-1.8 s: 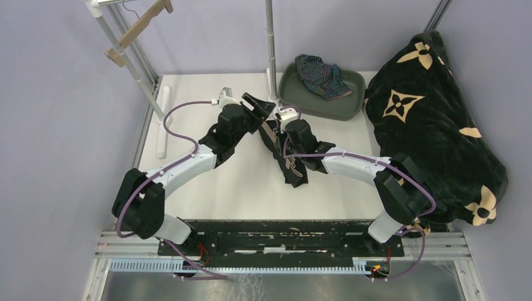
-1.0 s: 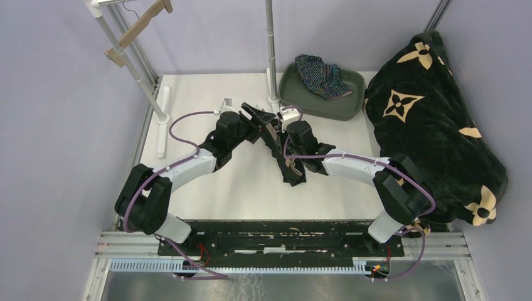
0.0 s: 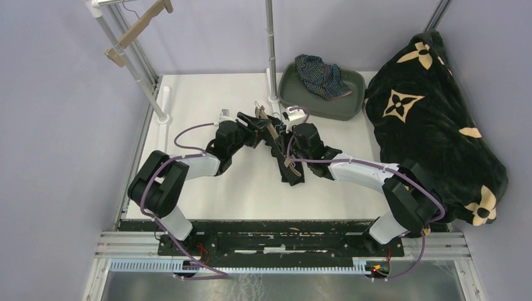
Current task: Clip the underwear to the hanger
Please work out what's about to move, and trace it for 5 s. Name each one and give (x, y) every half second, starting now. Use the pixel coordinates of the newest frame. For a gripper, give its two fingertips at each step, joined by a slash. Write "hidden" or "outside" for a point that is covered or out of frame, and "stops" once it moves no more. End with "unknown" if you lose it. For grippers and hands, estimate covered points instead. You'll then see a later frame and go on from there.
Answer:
black pinstriped underwear: (283, 152) (283, 152) (284, 152) (283, 151) (283, 150) (271, 126) (250, 82) (249, 64) (245, 41) (255, 29) (252, 24)
wooden clip hanger: (277, 138) (277, 138) (277, 138) (275, 137) (275, 136) (269, 108) (257, 59) (250, 42) (251, 16) (252, 8) (254, 4)
robot's left gripper: (266, 132)/(270, 121) (270, 126)/(272, 120) (270, 124)/(271, 119) (265, 122)/(267, 117) (266, 121)/(267, 116) (258, 113)/(261, 100) (230, 121)/(234, 108) (230, 133)/(236, 118) (229, 134)/(235, 119) stops
robot's right gripper: (276, 139)/(278, 139) (276, 140)/(277, 140) (271, 141)/(279, 138) (276, 143)/(283, 140) (280, 141)/(280, 141) (281, 134)/(281, 134) (268, 73)/(268, 73) (258, 55)/(258, 55) (258, 27)/(258, 27) (256, 17)/(256, 17) (257, 11)/(257, 11)

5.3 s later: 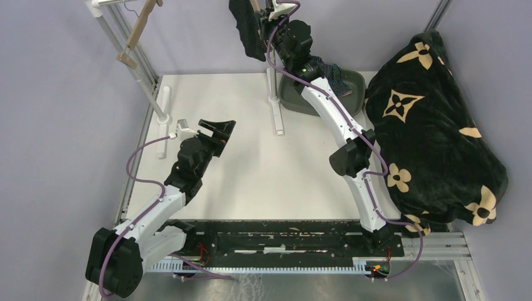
black pinstriped underwear: (251, 21) (250, 16) (245, 19) (247, 17) (247, 17) (249, 16) (249, 16) (247, 17) (245, 21) (250, 32) (261, 48)
wooden clip hanger: (255, 2) (256, 1) (253, 2) (254, 1) (254, 2) (257, 1) (257, 1) (254, 2) (253, 4) (255, 9) (258, 16)
robot's right gripper: (257, 10)/(257, 10) (256, 6)/(256, 6) (254, 8)/(254, 8) (256, 7)/(256, 7) (257, 9)/(257, 9) (258, 7)/(258, 7) (258, 7)/(258, 7) (255, 11)/(255, 11) (254, 11)/(256, 10) (241, 17)/(256, 11) (256, 18)/(274, 12)

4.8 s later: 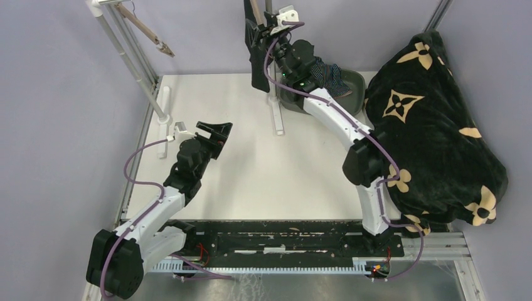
navy striped underwear: (322, 77) (322, 77) (322, 77) (322, 77) (322, 77) (322, 77) (322, 77) (324, 72) (335, 55) (340, 51) (345, 66)
robot's left gripper: (222, 138)/(229, 124) (224, 134)/(235, 120) (226, 133)/(238, 119) (221, 129)/(234, 116) (220, 128)/(234, 115) (219, 128)/(233, 114) (205, 125)/(221, 111) (186, 120)/(205, 108) (174, 110)/(196, 98) (161, 89)/(187, 76) (157, 85)/(183, 74)
robot's right gripper: (247, 19)/(264, 11) (282, 26)/(304, 21) (312, 46)/(333, 46) (309, 71)/(327, 71) (311, 80)/(327, 80) (313, 84)/(329, 86) (321, 87)/(325, 88) (327, 79)/(327, 79) (339, 35)/(339, 35) (352, 20)/(352, 20) (354, 41)/(354, 41)

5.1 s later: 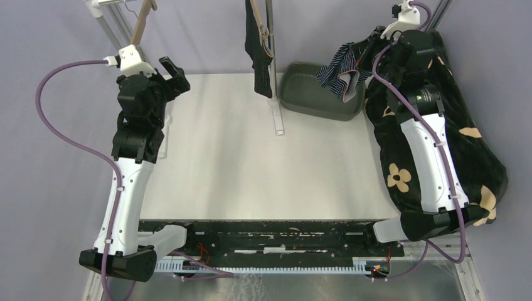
navy striped underwear: (346, 70) (338, 76) (336, 80) (334, 91) (322, 145) stops
robot's left gripper: (154, 81)/(180, 70) (143, 78)/(168, 66) (133, 79)/(157, 66) (122, 83)/(145, 69) (117, 78)/(140, 63) (107, 62)/(131, 48) (114, 58)/(137, 46) (121, 64)/(143, 53) (117, 65)/(140, 53) (120, 68)/(141, 55) (118, 61)/(139, 48)
robot's right gripper: (353, 45)/(353, 45) (349, 50)/(349, 50) (346, 56)/(346, 56) (344, 59)/(344, 59) (335, 59)/(352, 58) (335, 60)/(352, 58) (336, 59)/(353, 58) stops

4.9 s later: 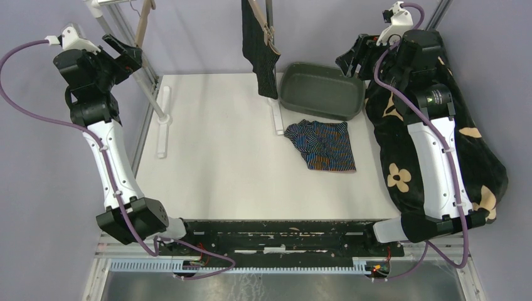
wooden clip hanger: (142, 27) (145, 27) (146, 27) (145, 27) (141, 27) (161, 38) (182, 49) (210, 92) (223, 105) (225, 105) (230, 108)
robot's left gripper: (118, 63)/(139, 50) (123, 55)/(140, 44) (128, 53)/(141, 45) (130, 53)/(143, 45) (136, 47)/(138, 47) (139, 42)/(140, 41) (167, 67)/(168, 67) (202, 110)/(203, 109) (215, 127)/(216, 127) (217, 126)/(218, 125) (222, 127)/(223, 127)
robot's right gripper: (338, 58)/(357, 57) (339, 58)/(358, 57) (340, 58)/(358, 57) (340, 58)/(358, 57) (340, 58)/(358, 57) (340, 58)/(359, 57) (340, 58)/(359, 57) (327, 100)/(342, 101) (335, 142)/(352, 146) (343, 157)/(359, 164) (348, 165)/(357, 169)

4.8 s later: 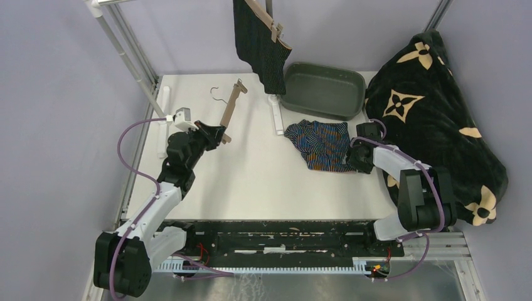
wooden clip hanger: (229, 108) (230, 108) (230, 108) (224, 108) (217, 114) stops
navy striped underwear: (322, 146) (321, 147) (319, 149) (300, 145) (280, 136) (289, 130) (336, 117) (327, 125) (325, 135) (322, 145) (319, 151)
robot's left gripper: (222, 127)/(223, 127) (222, 127)/(223, 127) (222, 127)/(223, 127) (216, 130)/(217, 129) (211, 134)/(212, 133) stops
robot's right gripper: (346, 165)/(359, 170) (348, 169)/(349, 170) (338, 168)/(338, 168) (297, 154)/(297, 154) (266, 116)/(266, 116) (302, 90)/(302, 90) (343, 77)/(343, 77) (345, 76)/(345, 76) (349, 92)/(349, 92) (305, 123)/(320, 134) (303, 119)/(322, 119)

